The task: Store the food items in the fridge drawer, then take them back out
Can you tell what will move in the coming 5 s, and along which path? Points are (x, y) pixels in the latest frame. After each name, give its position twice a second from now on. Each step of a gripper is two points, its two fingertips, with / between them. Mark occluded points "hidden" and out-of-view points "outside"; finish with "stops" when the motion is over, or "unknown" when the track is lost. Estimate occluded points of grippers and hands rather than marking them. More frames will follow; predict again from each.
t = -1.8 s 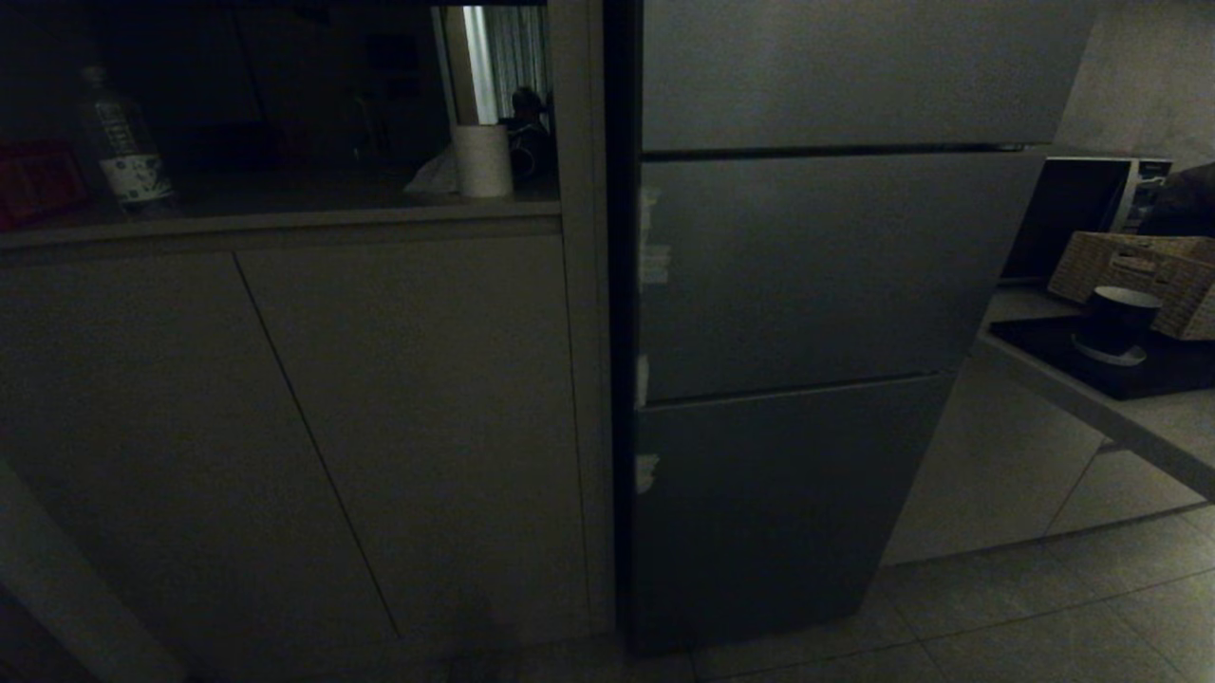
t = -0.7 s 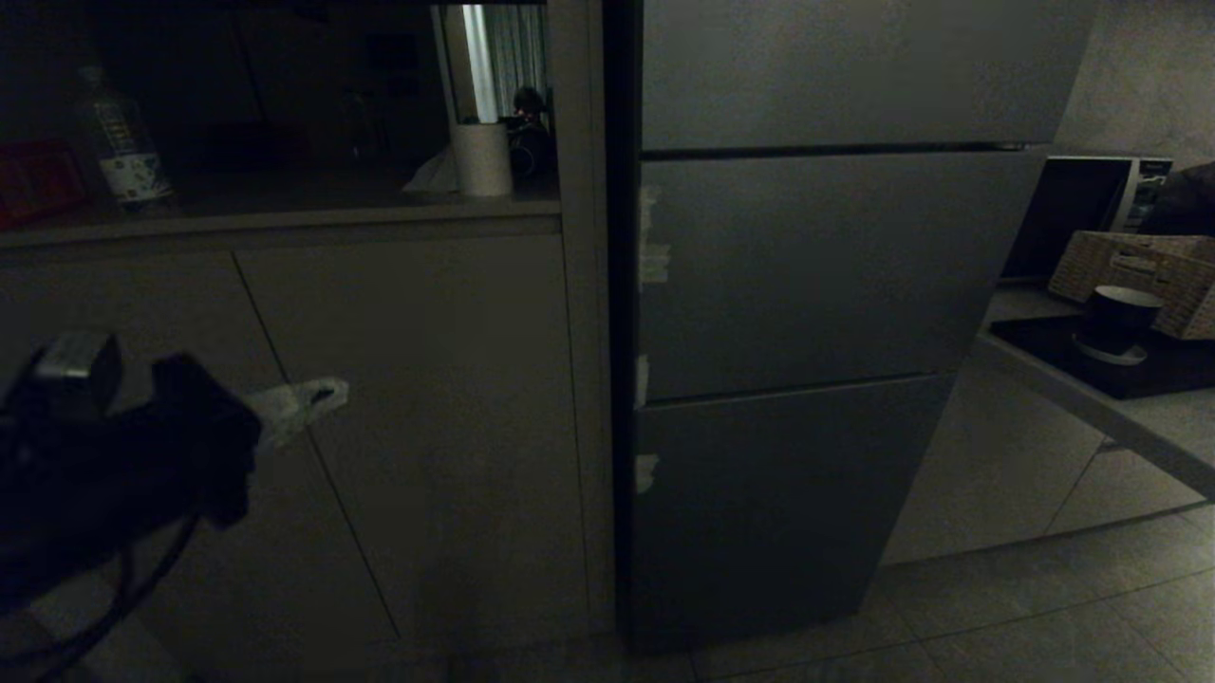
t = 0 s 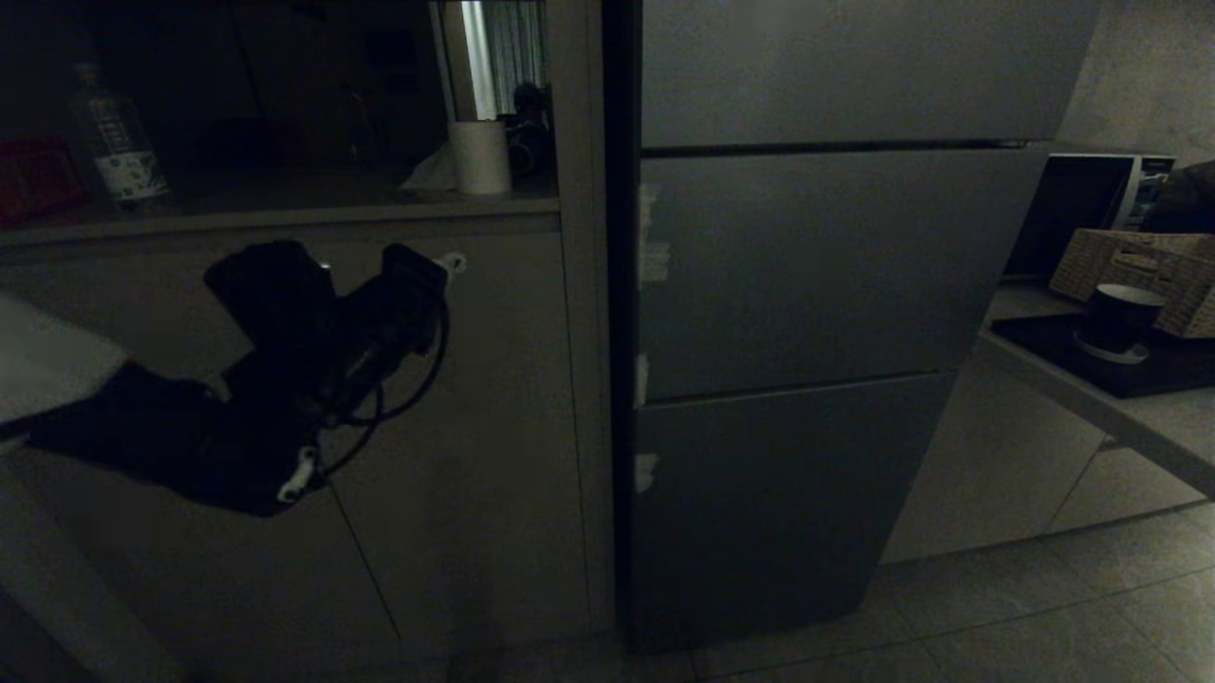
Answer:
grey fridge door with tape: (812, 271) (812, 271) (812, 271) (738, 271) (663, 271) (644, 271) (644, 271) (642, 287) (640, 300) stops
robot's left gripper: (450, 254)/(451, 252) (474, 299)/(475, 297) (438, 319)/(439, 316) (400, 336)/(400, 334) (385, 342)/(385, 340) (365, 336)/(366, 333) (344, 333)/(344, 330) (336, 337)/(336, 334) (287, 308)/(288, 305) (333, 280)/(333, 277) (389, 273)/(390, 270)

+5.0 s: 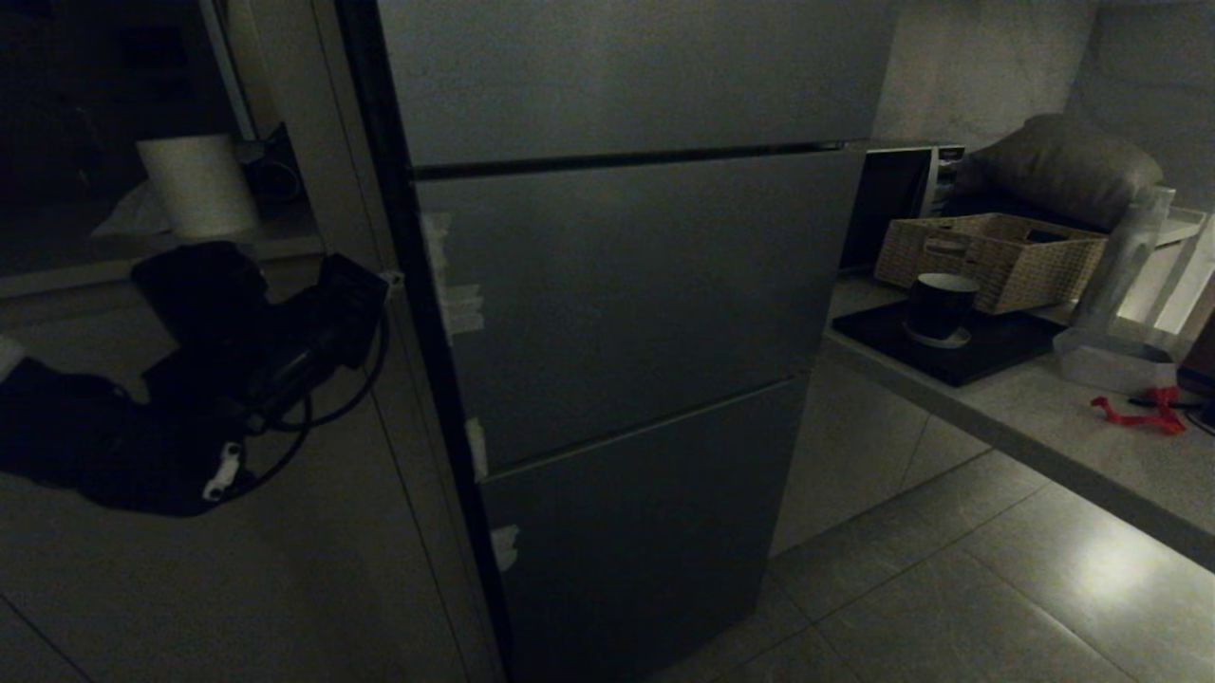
grey fridge door with tape: (640, 300) (640, 300) (645, 302) (656, 309) (673, 328) (758, 371) (905, 407) (1006, 379) (1024, 364) (1033, 357) (1033, 357)
robot's left gripper: (389, 273)/(390, 270) (424, 262)/(425, 260) (446, 277)/(447, 275) (472, 282)/(473, 279) (500, 320)/(501, 318) (408, 329)/(409, 325) (181, 379)/(183, 377) outside outside outside outside

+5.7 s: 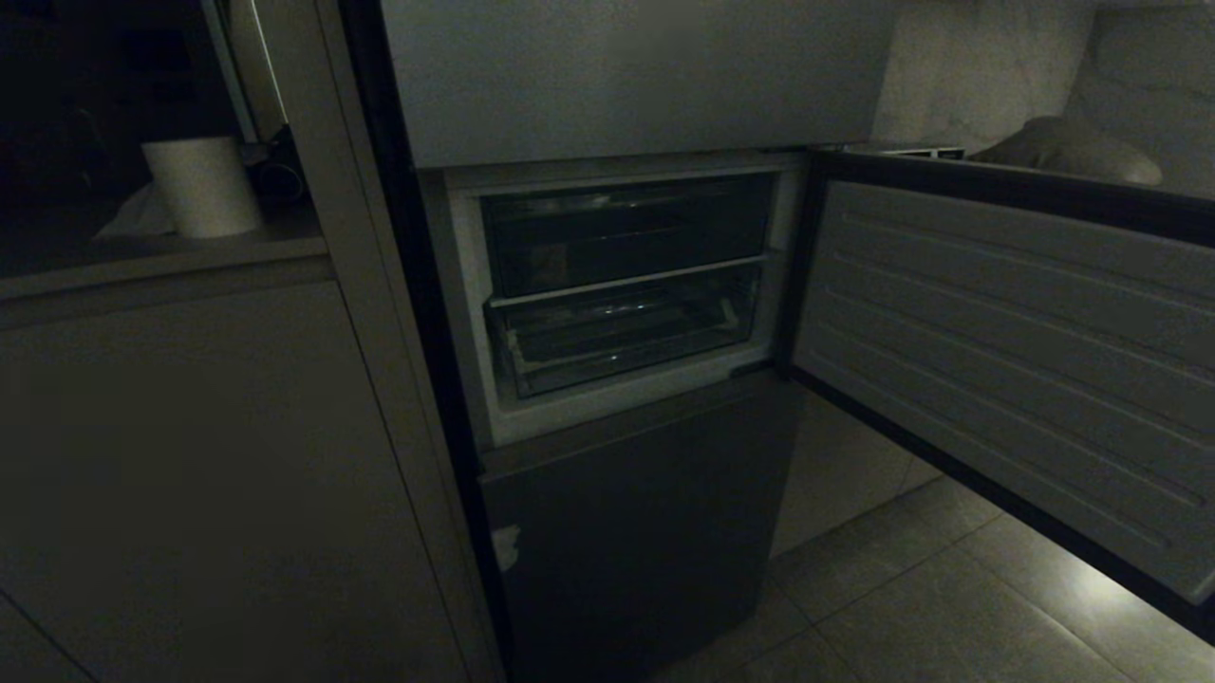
grey fridge door with tape: (1033, 357) (1075, 369) (1145, 362) hidden hidden hidden hidden hidden hidden hidden hidden
clear plastic fridge drawer: (630, 328) (662, 328) (824, 338) (999, 369) (1042, 378) stops
robot's right gripper: outside outside outside outside outside outside (1014, 507)/(1015, 507) (882, 403)/(928, 406) (871, 373)/(942, 380) (873, 365)/(953, 374) (861, 361)/(942, 372)

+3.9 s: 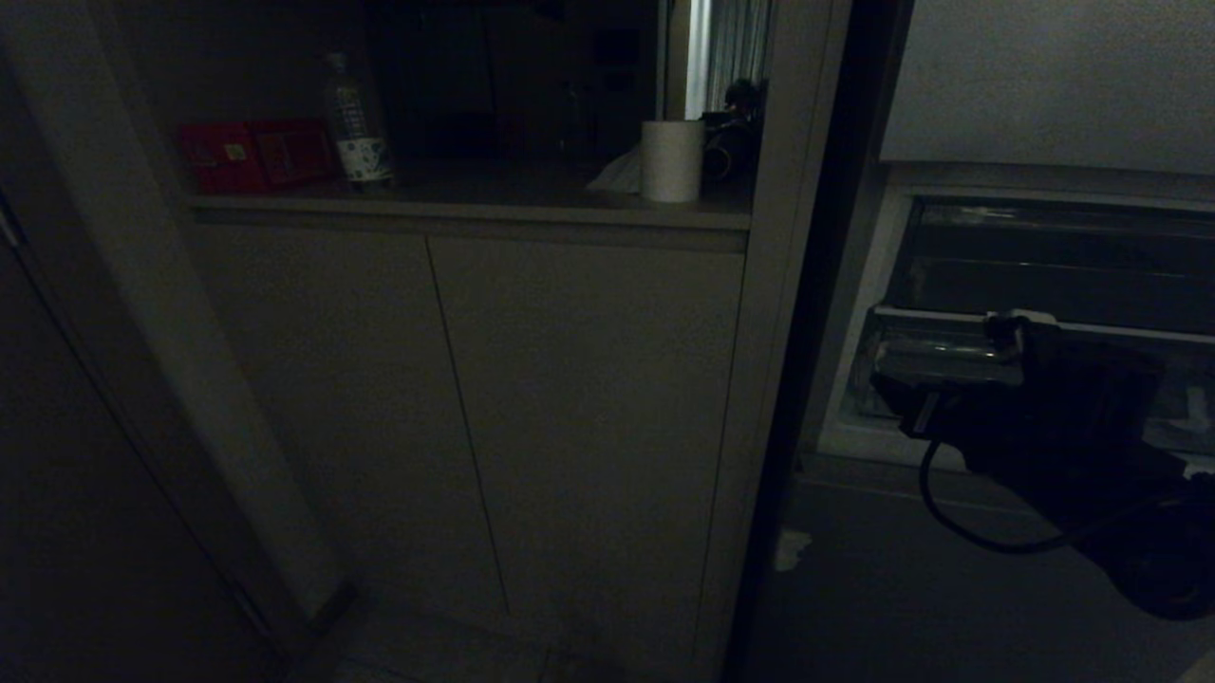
robot's right gripper: (870, 373)/(938, 380) (875, 363)/(954, 372) (863, 362)/(944, 373) (855, 356)/(935, 367) (854, 351)/(934, 363) (857, 348)/(924, 358) (879, 345)/(881, 345) (876, 349)/(877, 349) (883, 360)/(897, 362) (860, 349)/(915, 355) (855, 342)/(925, 347)

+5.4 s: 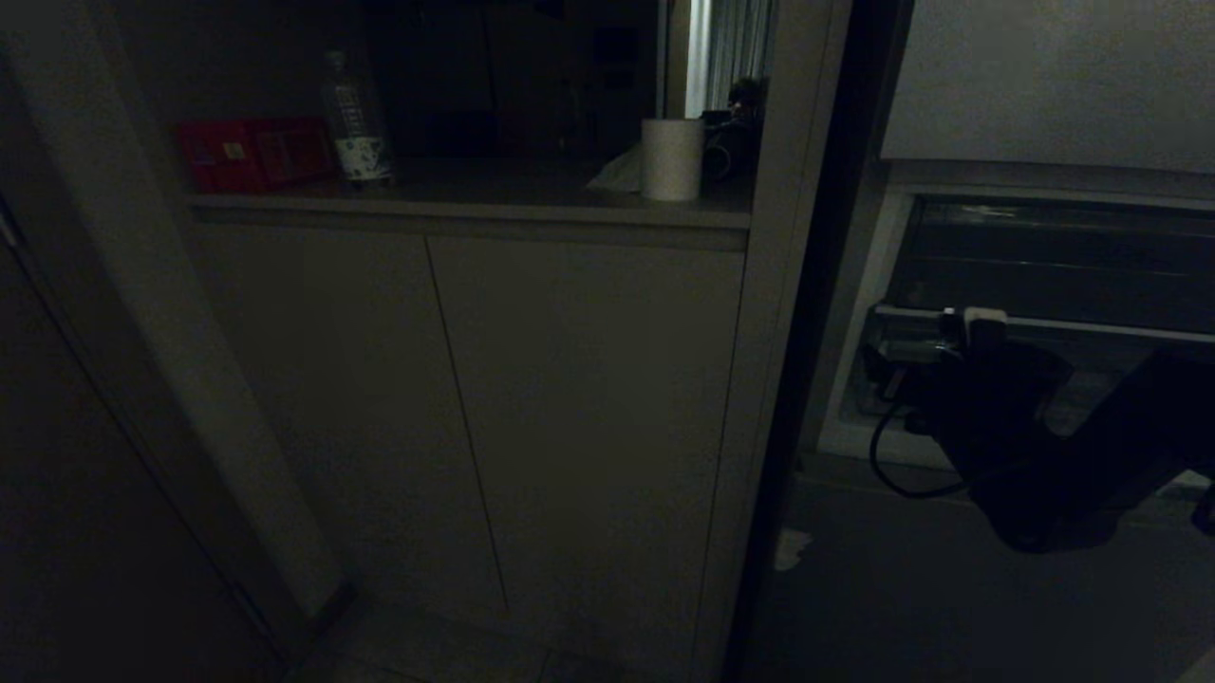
robot's right gripper: (856, 342)/(930, 349) (853, 335)/(928, 342) (853, 333)/(928, 341) (865, 332)/(917, 338) (873, 334)/(875, 334) (879, 342)/(881, 342) (892, 360)/(894, 360) (897, 393)/(925, 394) (931, 380)/(998, 385) (1015, 321)/(1017, 321) (983, 324)/(985, 324)

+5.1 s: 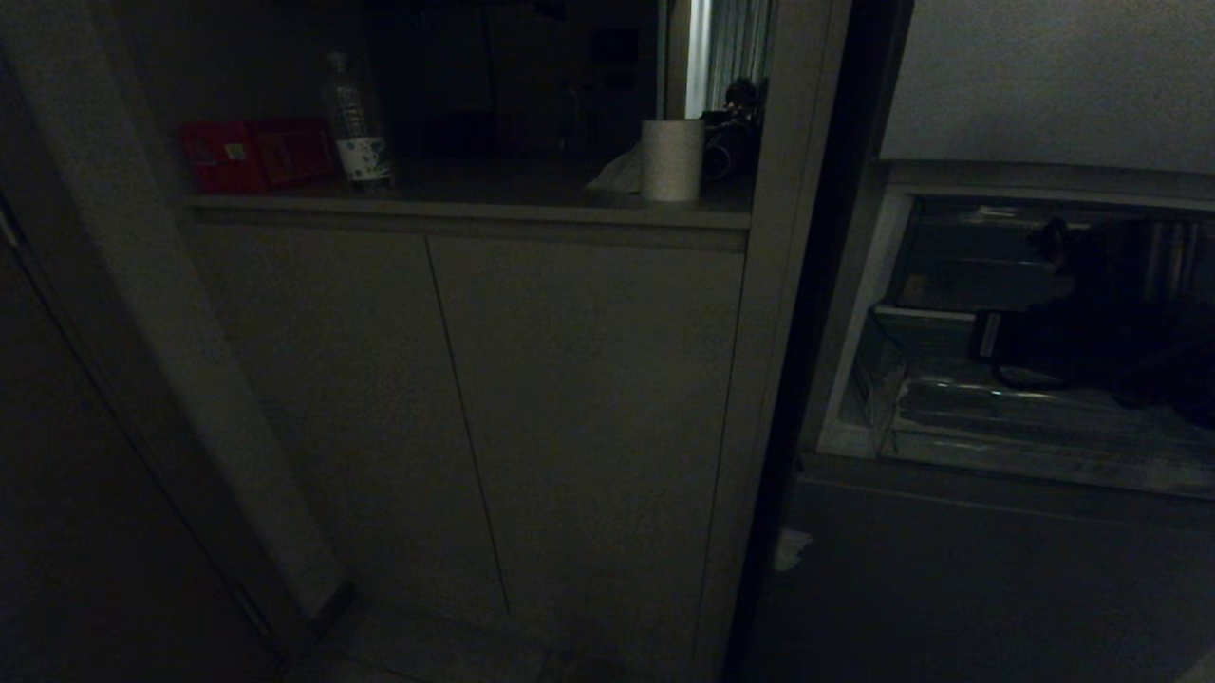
clear plastic fridge drawer: (1059, 398) (1062, 407) (1065, 415) (1067, 421) (1073, 440) (1076, 450) (1076, 450) (1076, 450) (1072, 449) (1015, 433) (879, 393)
robot's right gripper: (978, 327)/(980, 327) (971, 350)/(973, 351) (1012, 348)/(1015, 349) (1007, 377)/(1009, 377) (1057, 399)/(1059, 400) (1091, 392)/(1093, 393) outside outside outside outside outside

